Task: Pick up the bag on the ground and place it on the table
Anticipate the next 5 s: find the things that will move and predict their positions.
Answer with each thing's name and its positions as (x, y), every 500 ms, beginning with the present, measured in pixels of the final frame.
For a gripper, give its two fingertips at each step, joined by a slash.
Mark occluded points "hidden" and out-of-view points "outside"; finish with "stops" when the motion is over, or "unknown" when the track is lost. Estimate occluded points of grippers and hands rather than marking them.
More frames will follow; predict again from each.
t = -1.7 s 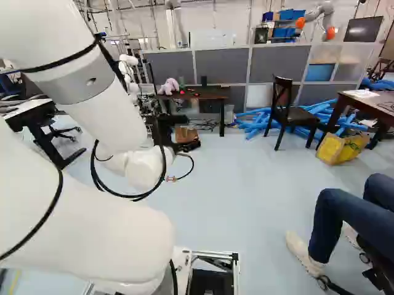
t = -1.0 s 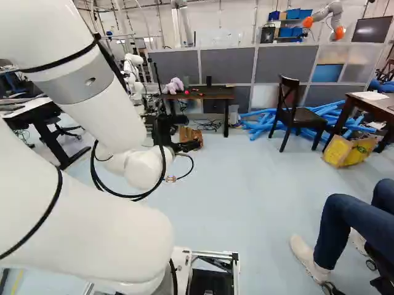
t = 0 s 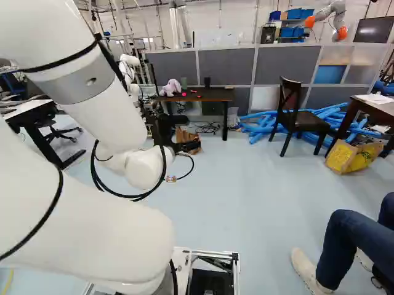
brown paper bag: (188, 141) (185, 146) (183, 150) (183, 156) (185, 163) (187, 171) (186, 180) (189, 191) (191, 202) (191, 208) (191, 208)

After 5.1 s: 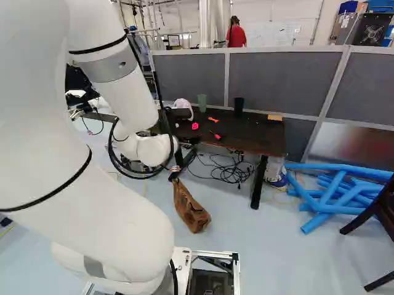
black two-finger gripper: (174, 139)/(199, 140) (172, 143)/(196, 143) (172, 147)/(196, 147) (171, 151)/(195, 152) (170, 157)/(195, 157) (170, 164)/(196, 163) (170, 171)/(196, 170) (170, 176)/(197, 173) (171, 180)/(197, 176) (171, 185)/(197, 179) (172, 191)/(197, 183)

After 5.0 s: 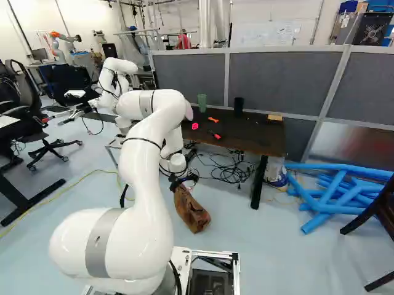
black two-finger gripper: (172, 191)/(197, 183) (174, 197)/(196, 187) (176, 201)/(194, 192) (178, 202)/(192, 195) (180, 201)/(189, 197) (182, 200)/(186, 199) (182, 198)/(185, 197) (181, 194)/(184, 193) (180, 192)/(183, 191) stops

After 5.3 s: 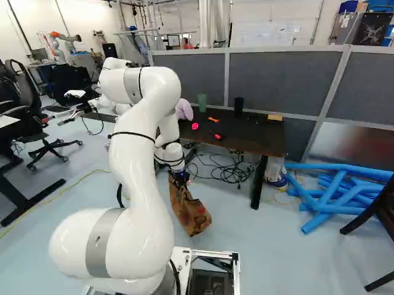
brown paper bag: (188, 206) (188, 203) (187, 201) (186, 200) (186, 198) (186, 196) (186, 194) (186, 192) (186, 189) (185, 184) (183, 179)
black two-finger gripper: (180, 188)/(183, 187) (179, 184)/(182, 183) (178, 182)/(181, 181) (177, 179)/(180, 178) (176, 176)/(179, 175) (175, 173)/(179, 172) (175, 170)/(179, 168) (174, 166)/(178, 164) (174, 161)/(177, 160) (173, 157)/(177, 155) (171, 152)/(175, 150)

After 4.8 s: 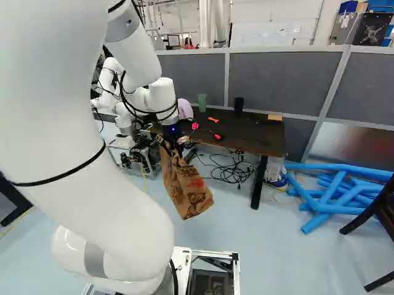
brown paper bag: (185, 181) (181, 175) (180, 168) (180, 166) (180, 162) (180, 157) (181, 152) stops
black two-finger gripper: (172, 154)/(176, 152) (170, 149)/(174, 147) (168, 142)/(173, 141) (167, 136)/(173, 135) (167, 131)/(174, 130) (167, 125)/(174, 125) (166, 120)/(174, 121) stops

